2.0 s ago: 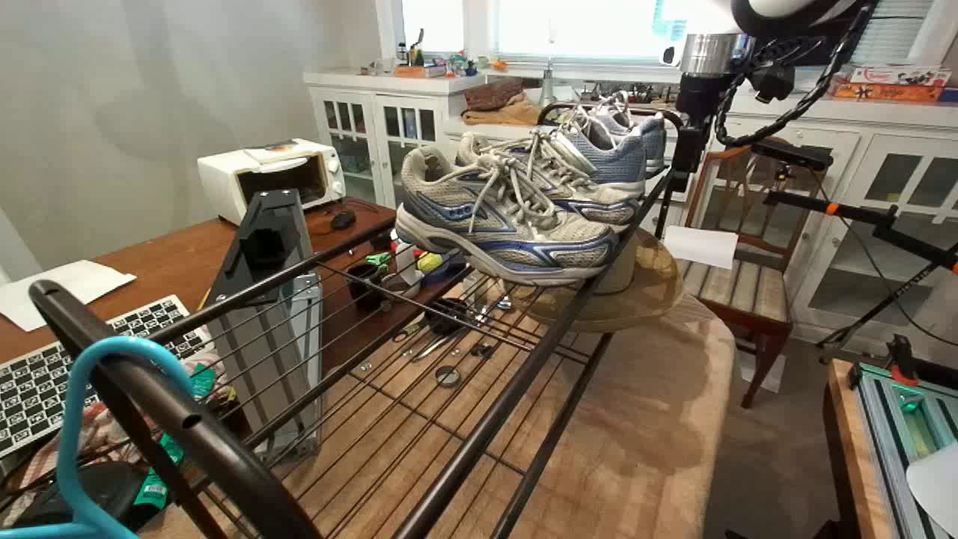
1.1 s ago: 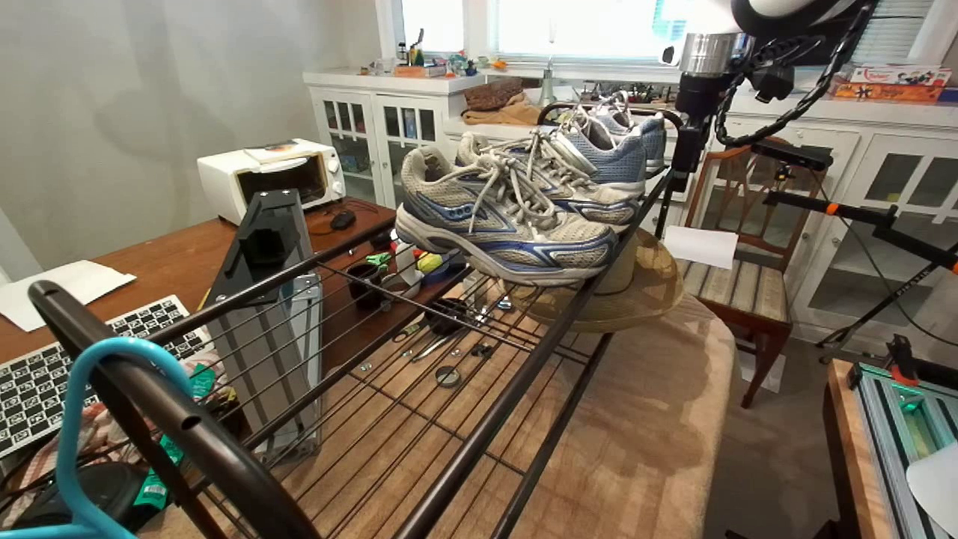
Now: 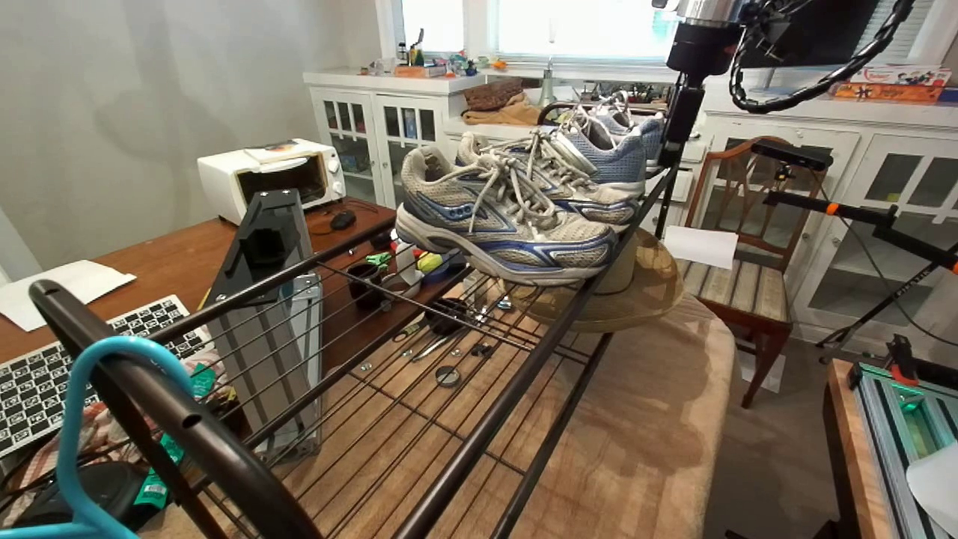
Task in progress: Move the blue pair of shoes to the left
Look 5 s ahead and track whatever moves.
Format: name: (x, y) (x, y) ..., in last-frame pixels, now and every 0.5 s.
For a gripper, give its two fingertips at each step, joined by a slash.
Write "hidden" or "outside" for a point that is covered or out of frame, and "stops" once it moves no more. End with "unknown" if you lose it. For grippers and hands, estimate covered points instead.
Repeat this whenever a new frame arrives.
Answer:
gripper: (666, 144)/(665, 166) (664, 131)/(662, 152) (652, 126)/(648, 145) (623, 125)/(623, 139) (605, 137)/(603, 150) (596, 144)/(592, 158) (592, 147)/(591, 152) (593, 141)/(593, 142) (600, 136)/(599, 142) (610, 149)/(604, 166) (608, 167)/(604, 176)

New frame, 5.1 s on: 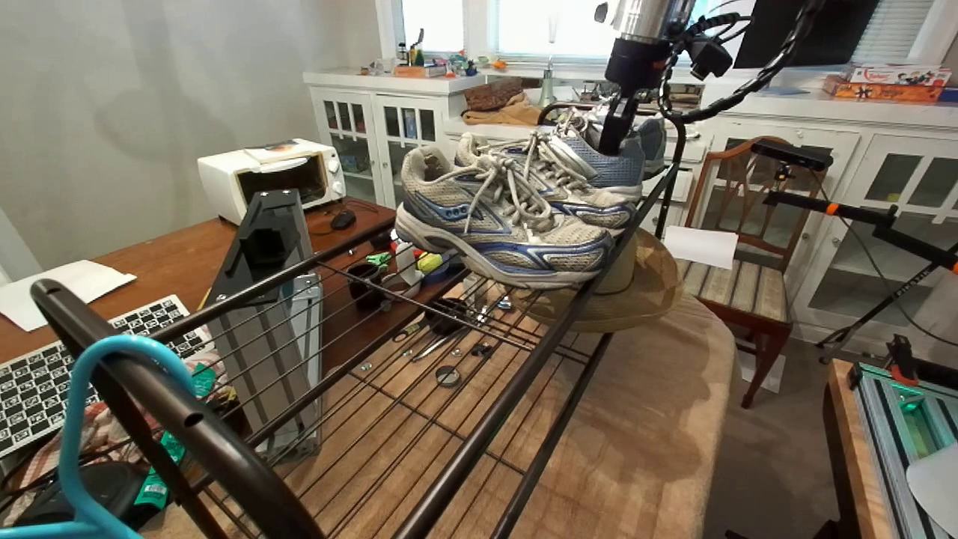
blue mesh sneaker: (576, 156) (571, 144) (571, 118) (567, 91) (541, 79) (505, 74) (484, 85) (473, 91) (466, 84) (441, 77) (402, 82)
gripper: (607, 168)/(603, 175) (608, 153)/(607, 155) (615, 116)/(614, 119) (618, 90)/(618, 92) (601, 66)/(600, 68) (557, 74)/(556, 77) (530, 91)/(530, 94) (530, 90)/(529, 93) (529, 89)/(528, 92) (513, 62)/(511, 64) (472, 84)/(469, 86)

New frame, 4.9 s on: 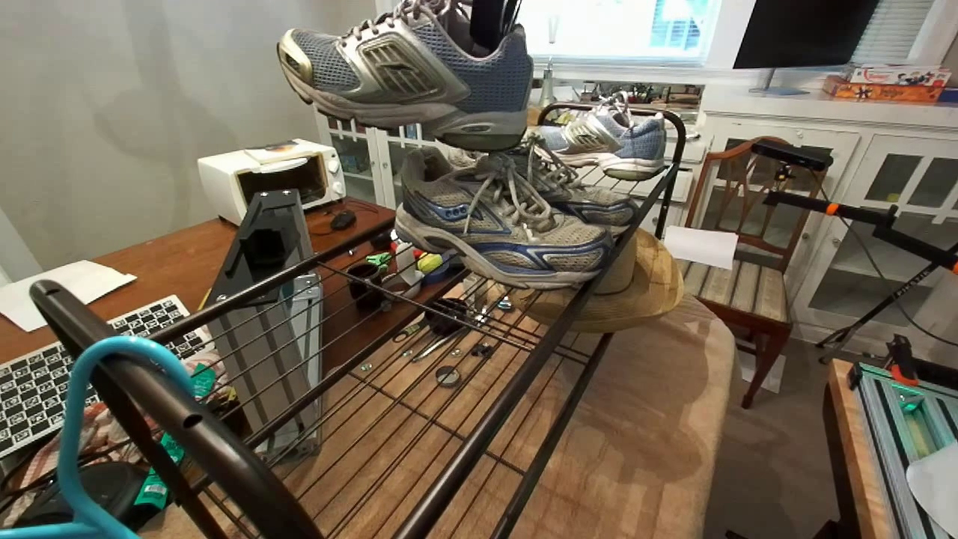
blue mesh sneaker: (409, 79) (358, 97) (341, 137) (350, 184) (364, 228) (393, 250) stops
gripper: (478, 79)/(476, 81) (433, 99)/(429, 102) (417, 136)/(412, 138) (418, 180)/(413, 183) (431, 216)/(426, 219) (457, 239)/(451, 243) (472, 197)/(446, 215) (512, 118)/(463, 139) (574, 76)/(520, 95) (609, 49)/(547, 68) (622, 54)/(566, 80)

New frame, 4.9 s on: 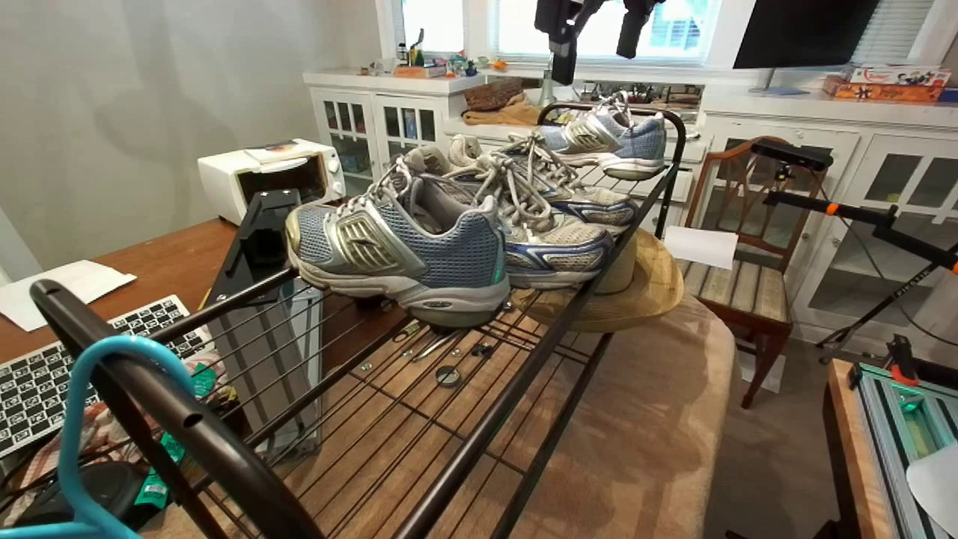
gripper: (622, 55)/(564, 80) (601, 52)/(551, 72) (591, 50)/(544, 69) (553, 56)/(515, 76) (529, 85)/(500, 102) (534, 113)/(510, 131) (542, 127)/(519, 147) (529, 114)/(502, 131) (527, 136)/(504, 153) (521, 155)/(514, 161) (535, 148)/(532, 150)

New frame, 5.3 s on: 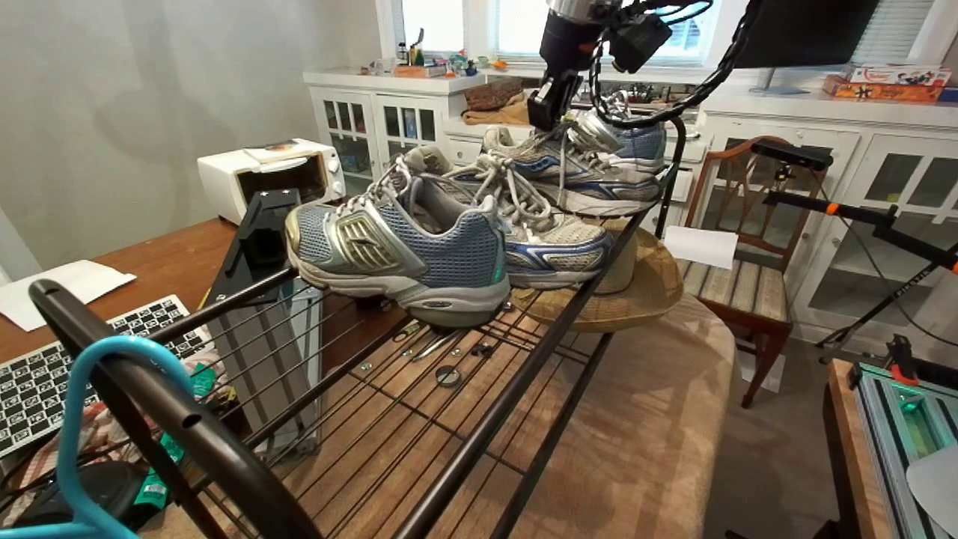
gripper: (541, 145)/(539, 147) (550, 122)/(534, 136) (548, 86)/(518, 105) (517, 99)/(486, 118) (489, 110)/(455, 126) (477, 140)/(449, 157) (469, 156)/(457, 163) (477, 145)/(476, 145) (476, 128)/(459, 139) (476, 143)/(451, 165) (470, 161)/(458, 176)

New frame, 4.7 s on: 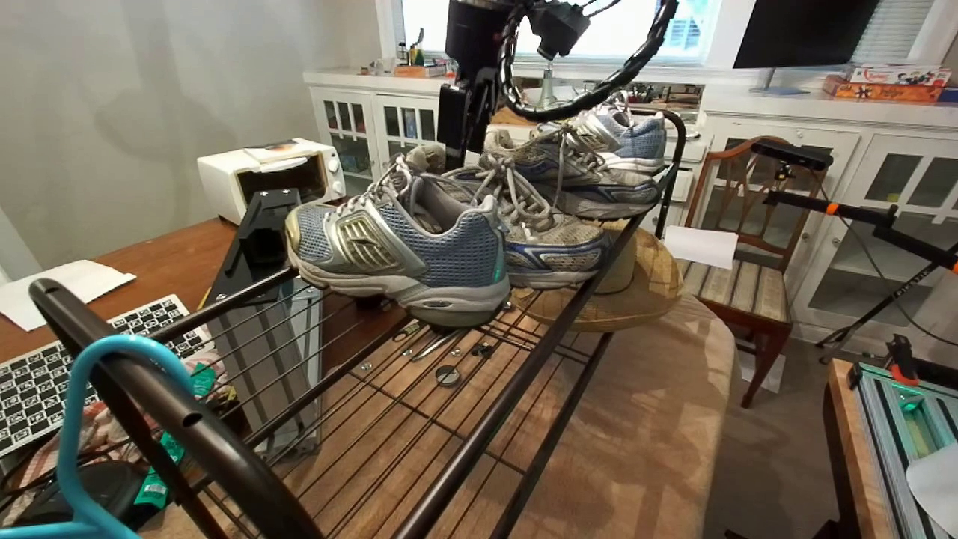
white sneaker with blue stripes: (500, 225) (502, 222) (511, 209) (518, 197) (524, 194) (530, 196) stops
gripper: (474, 151)/(455, 173) (466, 169)/(460, 177) (470, 168)/(468, 171) (476, 157)/(475, 161) (484, 140)/(483, 144) (489, 149)/(487, 155) (519, 97)/(502, 121) (578, 68)/(538, 91) (582, 66)/(540, 89) (610, 78)/(565, 98) (617, 98)/(576, 111)

